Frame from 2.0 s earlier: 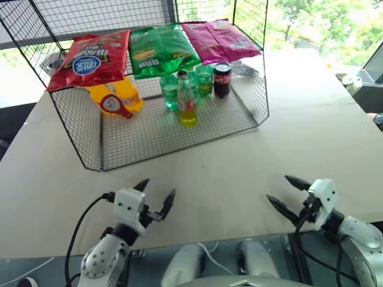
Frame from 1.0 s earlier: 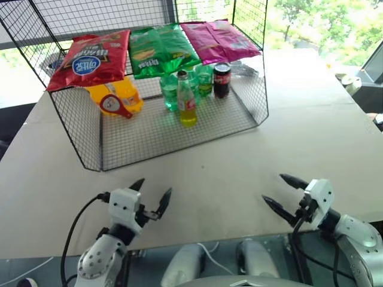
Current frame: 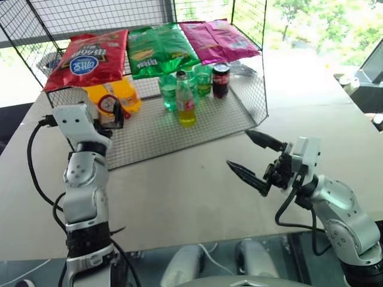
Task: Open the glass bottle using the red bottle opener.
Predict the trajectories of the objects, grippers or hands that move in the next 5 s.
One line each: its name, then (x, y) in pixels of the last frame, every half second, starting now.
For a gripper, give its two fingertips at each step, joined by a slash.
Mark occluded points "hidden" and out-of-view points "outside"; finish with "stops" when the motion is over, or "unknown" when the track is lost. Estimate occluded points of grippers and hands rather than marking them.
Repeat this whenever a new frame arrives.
red bottle opener: (115, 106) (113, 106) (116, 104) (166, 124) (217, 145) (226, 152) (225, 153) (244, 144) (277, 113) (268, 108) (258, 111)
left gripper: (90, 104)/(117, 100) (102, 106)/(126, 105) (119, 103)/(124, 101) (172, 125)/(177, 125) (225, 146)/(229, 148) (238, 155)/(242, 159) (239, 158)/(242, 166) (228, 165)/(235, 177) (181, 121)/(198, 132) (171, 107)/(190, 117) (174, 102)/(194, 109)
right gripper: (244, 131)/(226, 160) (245, 133)/(229, 164) (245, 130)/(230, 161) (237, 148)/(226, 176) (228, 167)/(222, 190) (226, 174)/(223, 187) (223, 175)/(222, 183) (236, 168)/(237, 170) (268, 129)/(266, 131) (262, 121)/(258, 124) (253, 124)/(249, 126)

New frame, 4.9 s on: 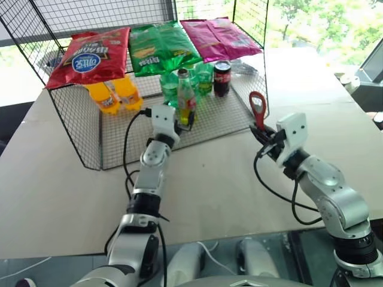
red bottle opener: (259, 111) (255, 113) (252, 114) (252, 110) (251, 105) (250, 106) (249, 107) (247, 109) (246, 110) (245, 110) (237, 113)
glass bottle with yellow drink: (187, 100) (187, 99) (188, 102) (192, 121) (197, 140) (198, 144) (198, 146) stops
metal bottle cap: (183, 74) (183, 72) (183, 75) (189, 95) (195, 115) (194, 119) (196, 121) (196, 122) (196, 122) (197, 122) (199, 124)
left gripper: (174, 103)/(193, 110) (177, 98)/(196, 104) (181, 99)/(198, 103) (185, 119)/(205, 125) (189, 138)/(212, 146) (190, 143)/(215, 150) (190, 133)/(218, 148) (191, 124)/(221, 141) (192, 121)/(223, 138) (192, 124)/(220, 141) (194, 128)/(216, 138)
right gripper: (253, 123)/(250, 126) (250, 125)/(246, 128) (248, 126)/(245, 129) (248, 122)/(244, 125) (247, 117)/(243, 120) (246, 118)/(242, 120) (245, 118)/(241, 121) (244, 120)/(240, 123) (243, 121)/(239, 124) (243, 121)/(239, 124) (236, 121)/(232, 125)

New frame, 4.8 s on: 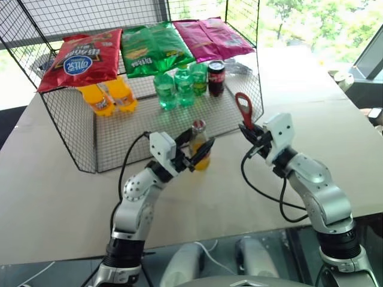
red bottle opener: (245, 111) (225, 116) (212, 122) (210, 125) (210, 122) (211, 118) (211, 114) (215, 110) (224, 116) (233, 158) (237, 162)
metal bottle cap: (199, 124) (199, 125) (200, 125) (200, 124) (201, 123) (202, 122) (202, 121) hidden (196, 183) (198, 182) (199, 181)
left gripper: (194, 127)/(215, 138) (194, 128)/(216, 138) (194, 129)/(216, 138) (194, 128)/(215, 138) (195, 128)/(216, 137) (195, 127)/(216, 137) (195, 127)/(216, 136) (195, 127)/(216, 139) (193, 130)/(216, 146) (183, 156)/(203, 174) (150, 181)/(172, 196)
right gripper: (242, 121)/(238, 124) (227, 121)/(223, 125) (216, 121)/(213, 127) (215, 119)/(213, 126) (218, 109)/(215, 114) (221, 100)/(218, 105) (221, 95)/(219, 101) (224, 96)/(221, 102) (229, 113)/(226, 118) (243, 159)/(233, 172) (279, 164)/(264, 183)

